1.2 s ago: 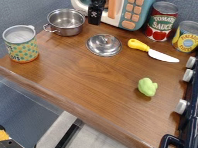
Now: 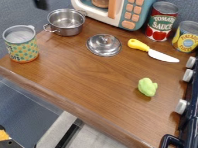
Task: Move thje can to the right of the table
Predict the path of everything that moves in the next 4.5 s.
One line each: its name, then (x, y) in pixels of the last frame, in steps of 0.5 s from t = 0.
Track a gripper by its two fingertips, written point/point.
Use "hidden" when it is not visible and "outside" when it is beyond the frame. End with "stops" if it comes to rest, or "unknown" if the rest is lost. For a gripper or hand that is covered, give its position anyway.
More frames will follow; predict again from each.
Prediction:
green and yellow dotted can: (21, 44) (21, 44) (21, 44) (21, 44) (28, 49) (44, 59) (73, 76) (100, 92) (127, 105) (130, 106)
black robot gripper: (41, 9)/(45, 5) outside (0, 45)/(3, 32) (0, 45)/(11, 29) (6, 51)/(22, 33) (24, 60)/(42, 42) (51, 77)/(69, 57) (76, 96)/(97, 74) (103, 109)/(124, 83) (105, 106)/(127, 82)

